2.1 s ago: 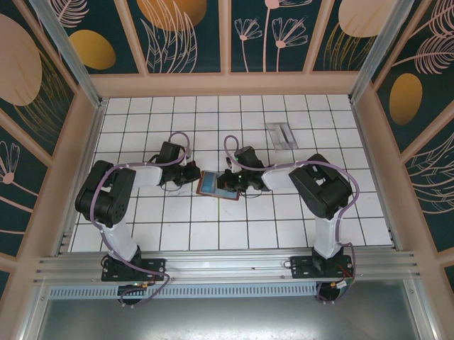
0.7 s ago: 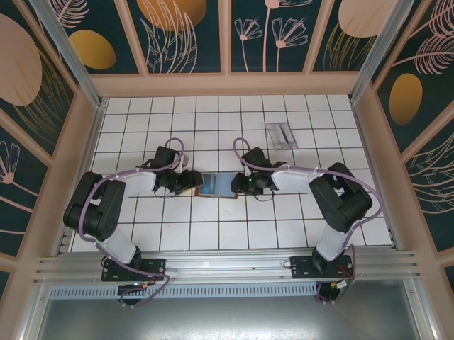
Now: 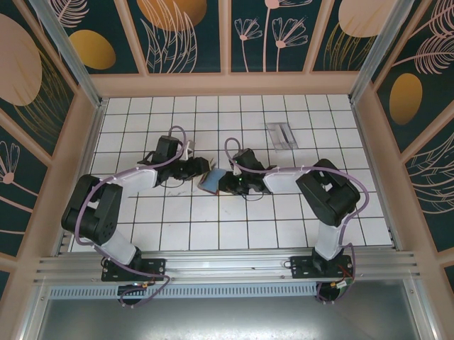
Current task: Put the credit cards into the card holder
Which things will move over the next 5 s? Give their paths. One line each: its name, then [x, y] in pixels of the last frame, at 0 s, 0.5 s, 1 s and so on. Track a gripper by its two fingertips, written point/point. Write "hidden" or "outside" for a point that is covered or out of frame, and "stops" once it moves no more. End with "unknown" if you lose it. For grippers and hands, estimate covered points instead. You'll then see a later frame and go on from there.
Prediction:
brown leather card holder: [212, 178] [212, 178] [212, 178] [210, 177] [209, 174] [209, 174] [210, 174] [209, 174] [209, 174] [211, 179] [219, 186]
robot's left gripper: [204, 171]/[211, 168] [210, 177]/[214, 175] [206, 178]/[209, 177] [203, 177]/[206, 176] [202, 174]/[203, 173] [202, 174]/[203, 173] [201, 174]/[202, 174] [200, 173]/[201, 173] [200, 173]/[200, 173] [195, 175]/[195, 175] [195, 176]/[199, 174]
robot's right gripper: [220, 187]/[223, 188] [223, 183]/[230, 182] [227, 184]/[233, 177] [219, 180]/[224, 173] [216, 180]/[220, 174] [227, 185]/[229, 182] [219, 178]/[224, 173] [215, 176]/[220, 171] [217, 177]/[218, 175] [220, 184]/[220, 183] [227, 195]/[227, 195]

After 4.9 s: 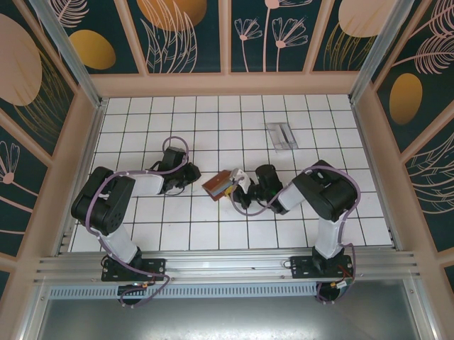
brown leather card holder: [219, 185] [219, 190] [222, 188] [226, 187] [226, 186] [226, 186] [227, 187] [228, 189] [228, 195] [229, 199] [229, 200]
robot's left gripper: [195, 176]/[198, 174] [195, 179]/[202, 176] [197, 179]/[204, 177] [199, 179]/[206, 177] [203, 178]/[210, 177] [204, 161]/[211, 160] [212, 161]/[217, 161] [221, 174]/[225, 175] [218, 181]/[221, 181] [216, 189]/[220, 189] [214, 192]/[219, 192]
robot's right gripper: [226, 192]/[226, 192] [224, 199]/[224, 198] [214, 206]/[214, 206] [218, 192]/[220, 189] [223, 199]/[227, 190] [220, 193]/[226, 187] [218, 192]/[218, 192] [226, 193]/[231, 189] [245, 189]/[250, 193] [242, 194]/[249, 208] [237, 207]/[244, 220]

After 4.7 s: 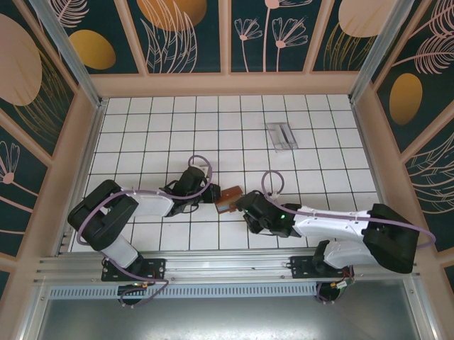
brown leather card holder: [229, 200] [229, 200] [230, 196] [232, 189] [233, 186] stops
robot's left gripper: [215, 191]/[219, 191] [214, 192]/[219, 192] [213, 192]/[220, 192] [216, 193]/[223, 194] [220, 181]/[228, 183] [222, 181]/[230, 183] stops
robot's right gripper: [239, 204]/[247, 218] [231, 201]/[238, 214] [236, 207]/[238, 209] [248, 188]/[248, 189] [246, 182]/[251, 184] [247, 181]/[251, 183] [247, 183]/[253, 185] [249, 182]/[254, 184] [250, 181]/[253, 182] [248, 182]/[248, 182] [239, 185]/[239, 185]

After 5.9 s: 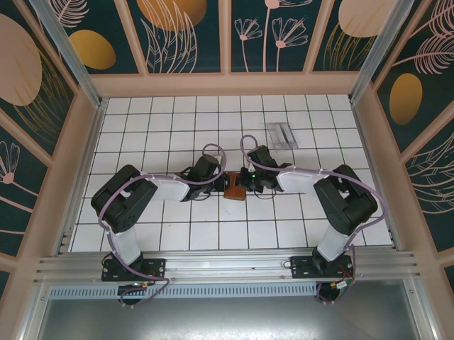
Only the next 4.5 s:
robot's left gripper: [226, 182]/[229, 182] [227, 182]/[228, 182] [226, 182]/[228, 182] [226, 182]/[228, 182] [226, 182]/[228, 182] [226, 182]/[228, 182] [215, 179]/[226, 179] [157, 149]/[184, 146] [131, 159]/[157, 158] [119, 155]/[144, 151]
robot's right gripper: [237, 184]/[237, 184] [237, 181]/[237, 181] [238, 180]/[238, 180] [238, 181]/[238, 181] [238, 183]/[238, 183] [238, 184]/[238, 184] [235, 170]/[251, 175] [286, 153]/[314, 152] [315, 165]/[339, 170] [307, 152]/[331, 156]

